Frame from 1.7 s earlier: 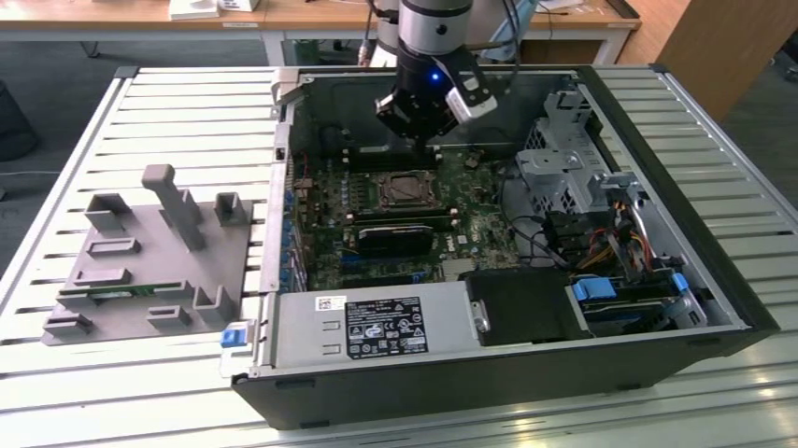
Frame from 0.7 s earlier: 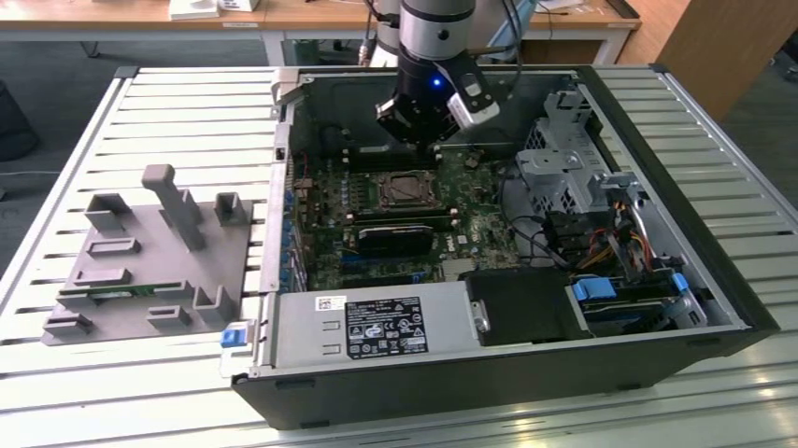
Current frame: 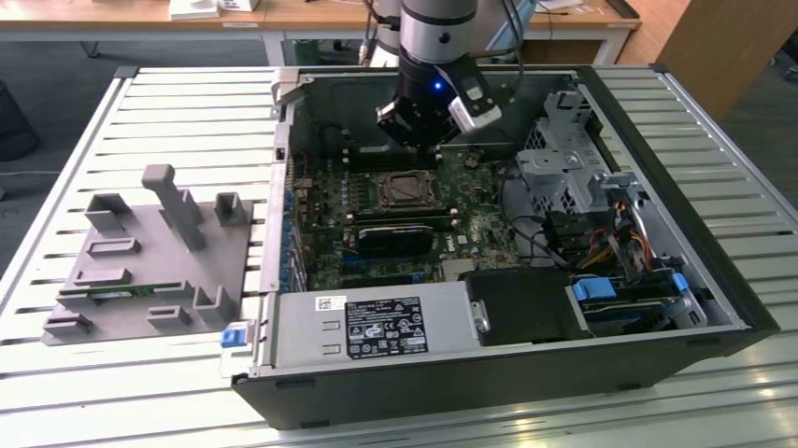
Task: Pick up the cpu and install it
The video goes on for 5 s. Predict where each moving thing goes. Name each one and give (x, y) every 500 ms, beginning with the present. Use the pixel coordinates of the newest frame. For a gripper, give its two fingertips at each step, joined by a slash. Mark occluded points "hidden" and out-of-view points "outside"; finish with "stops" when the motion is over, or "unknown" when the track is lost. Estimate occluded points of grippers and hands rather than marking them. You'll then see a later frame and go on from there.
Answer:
gripper: (419, 167)/(419, 167) (420, 171)/(420, 171) (421, 173)/(420, 173) (421, 175)/(421, 175) (422, 179)/(421, 179) (422, 182)/(422, 182) (422, 182)/(422, 182) (422, 183)/(422, 183) (422, 184)/(422, 184) stops

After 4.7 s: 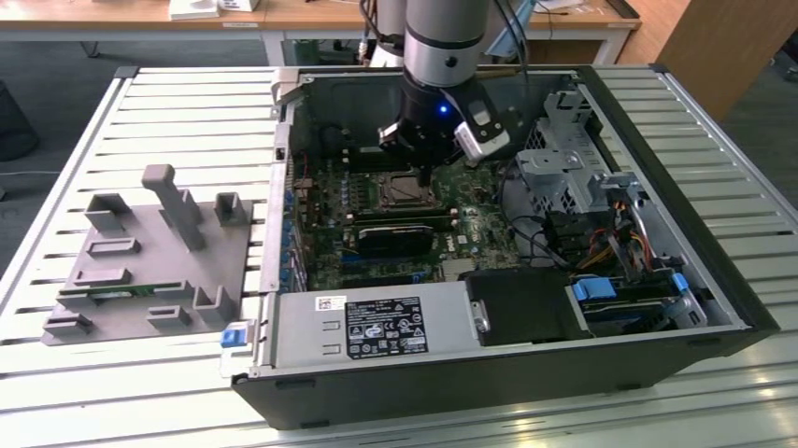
gripper: (423, 188)/(422, 188) (423, 190)/(423, 190) (420, 193)/(420, 193) (414, 196)/(414, 196) (412, 199)/(412, 200) (407, 200)/(406, 200) (405, 201)/(405, 201) (405, 201)/(405, 201) (404, 203)/(403, 203) (397, 207)/(397, 207) (394, 211)/(393, 211)

